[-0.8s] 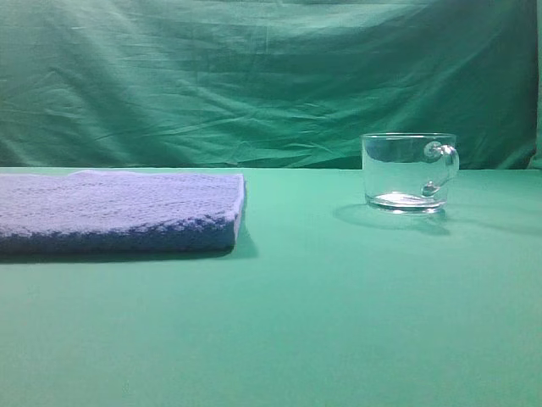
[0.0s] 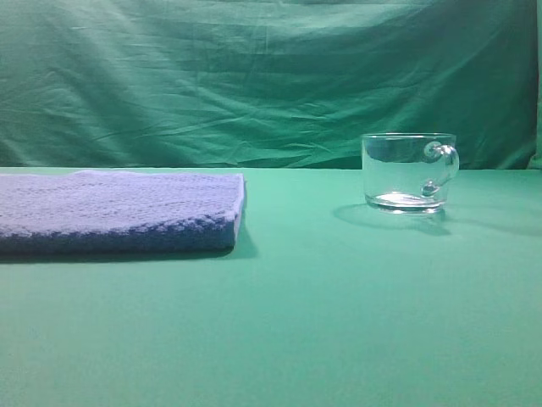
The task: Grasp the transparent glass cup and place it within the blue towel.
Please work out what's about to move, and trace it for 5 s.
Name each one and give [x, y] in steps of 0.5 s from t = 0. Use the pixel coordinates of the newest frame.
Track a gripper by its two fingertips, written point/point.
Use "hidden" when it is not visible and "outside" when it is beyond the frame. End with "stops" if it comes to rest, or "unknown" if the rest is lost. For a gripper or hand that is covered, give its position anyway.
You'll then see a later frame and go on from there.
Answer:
transparent glass cup: [410, 171] [410, 171] [410, 171] [410, 171] [410, 171] [407, 171] [394, 170] [381, 169] [321, 126] [168, 90] [45, 152]
black robot gripper: outside outside outside outside outside outside outside outside [360, 128]/[376, 128] [205, 82]/[223, 83] [69, 153]/[110, 148]

